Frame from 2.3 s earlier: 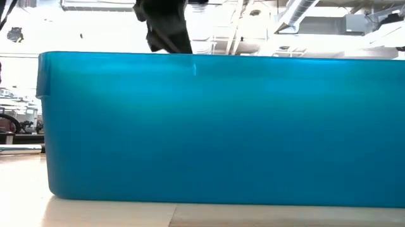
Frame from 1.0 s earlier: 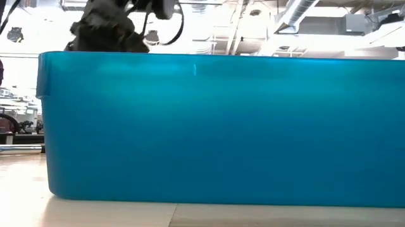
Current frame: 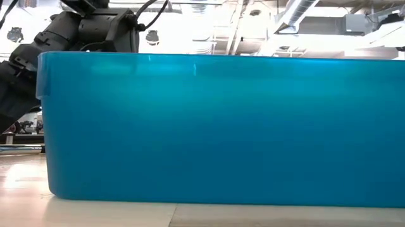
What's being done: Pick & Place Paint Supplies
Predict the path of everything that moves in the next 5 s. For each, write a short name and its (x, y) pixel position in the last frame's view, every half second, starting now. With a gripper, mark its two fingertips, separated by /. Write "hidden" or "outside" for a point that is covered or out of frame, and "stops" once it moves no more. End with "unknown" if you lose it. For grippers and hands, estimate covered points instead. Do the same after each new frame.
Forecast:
silver and black paintbrush: (27, 149) (27, 149) (27, 149) (27, 149) (27, 149) (29, 143) hidden hidden (184, 5) (188, 3) (192, 1)
robot's left gripper: outside outside outside outside outside outside (29, 114)/(29, 114) (111, 67)/(111, 67) outside outside outside

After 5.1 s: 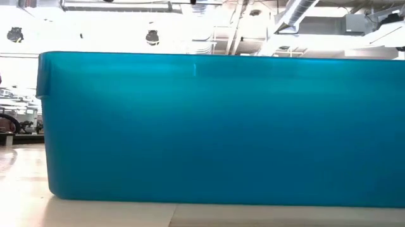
silver and black paintbrush: (193, 1) (184, 17) (178, 26) hidden hidden hidden hidden hidden hidden (218, 31) hidden
robot's left gripper: outside outside (185, 10)/(185, 10) outside outside outside outside outside outside outside outside
robot's right gripper: outside outside outside outside outside outside outside outside outside (211, 40)/(211, 44) (252, 81)/(251, 84)

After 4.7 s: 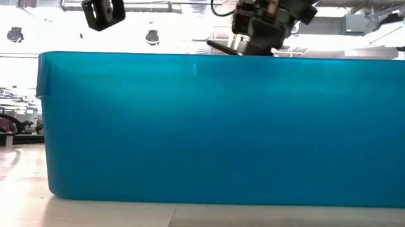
robot's left gripper: outside outside (142, 5)/outside (142, 5)/outside (142, 4)/outside (141, 7)/outside (156, 11)/outside (163, 3)/outside (104, 29)/(104, 9) (31, 49)/(18, 20) outside
robot's right gripper: (241, 67)/(241, 71) (246, 94)/(245, 97) (250, 141)/(249, 142) (246, 142)/(245, 143) (246, 132)/(245, 135) (235, 30)/(235, 40) outside outside outside outside outside

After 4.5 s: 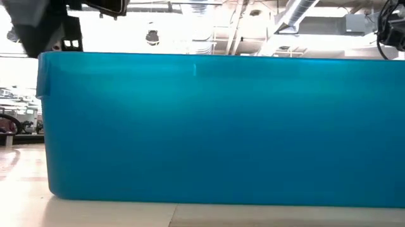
robot's left gripper: (31, 49)/(18, 20) outside outside outside outside outside outside outside (20, 65)/outside outside outside

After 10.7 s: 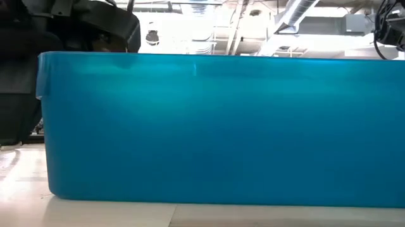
robot's left gripper: outside (30, 118)/(30, 118) (113, 92)/(113, 92) (150, 78)/(150, 78) (178, 65)/(178, 65) (230, 60)/(230, 60) (254, 79)/(254, 79) (257, 93)/(257, 93) (256, 104)/(256, 104) (263, 116)/(263, 116) (276, 114)/(276, 114)

